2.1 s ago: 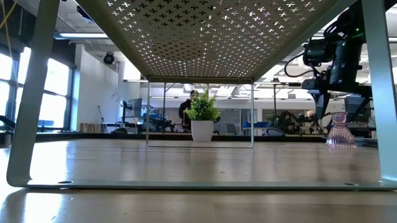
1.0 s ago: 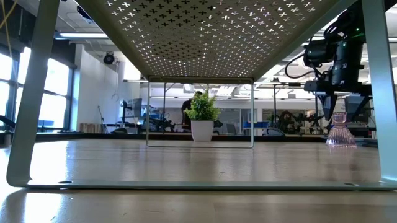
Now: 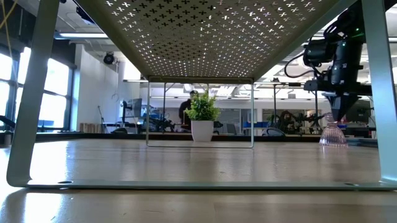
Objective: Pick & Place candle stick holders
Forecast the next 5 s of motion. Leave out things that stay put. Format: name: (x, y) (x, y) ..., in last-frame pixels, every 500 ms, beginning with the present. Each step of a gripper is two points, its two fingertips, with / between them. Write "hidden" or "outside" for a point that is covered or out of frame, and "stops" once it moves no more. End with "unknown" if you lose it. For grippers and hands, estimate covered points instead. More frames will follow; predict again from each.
right gripper: (336, 121)/(339, 121) (334, 121)/(339, 121) (329, 120)/(337, 121) (318, 116)/(333, 121) (313, 115)/(331, 121) (325, 120)/(346, 121) (324, 120)/(346, 121) (322, 121)/(344, 120) (320, 122)/(341, 120) (318, 125)/(338, 123) (317, 130)/(338, 127)

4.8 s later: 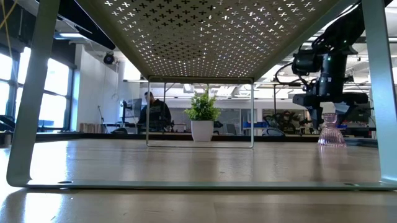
pink glass candlestick holder: (331, 130) (331, 130) (329, 130) (327, 130) (319, 112) (311, 89) hidden hidden hidden hidden hidden
right gripper: (316, 129)/(337, 127) (319, 130)/(340, 128) (319, 129)/(336, 127) (319, 128)/(333, 127) (315, 107)/(327, 108) (311, 81)/(320, 84) outside outside outside outside outside

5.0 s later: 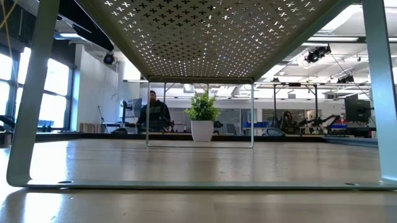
left gripper: (112, 50)/(91, 32) (112, 50)/(91, 32) (112, 50)/(91, 32) (112, 50)/(91, 32) (111, 51)/(89, 32) (109, 52)/(86, 32) (108, 53)/(85, 33) (104, 64)/(81, 49) (102, 71)/(79, 59) stops

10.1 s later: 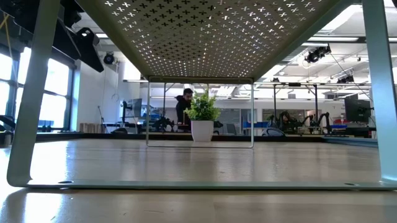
dark glass candle jar: hidden hidden hidden hidden hidden (341, 42) (332, 23) (326, 7) hidden hidden hidden
green perforated metal shelf: (201, 87) (201, 87) (201, 87) (201, 87) (200, 87) (196, 87) (187, 88) (180, 88) stops
left gripper: (102, 71)/(79, 58) (102, 71)/(79, 58) (102, 71)/(79, 58) (102, 71)/(79, 58) (102, 71)/(79, 58) (102, 71)/(79, 58) (102, 71)/(79, 58) (102, 71)/(79, 58) (102, 71)/(79, 58) (105, 68)/(83, 55) (112, 63)/(93, 49)

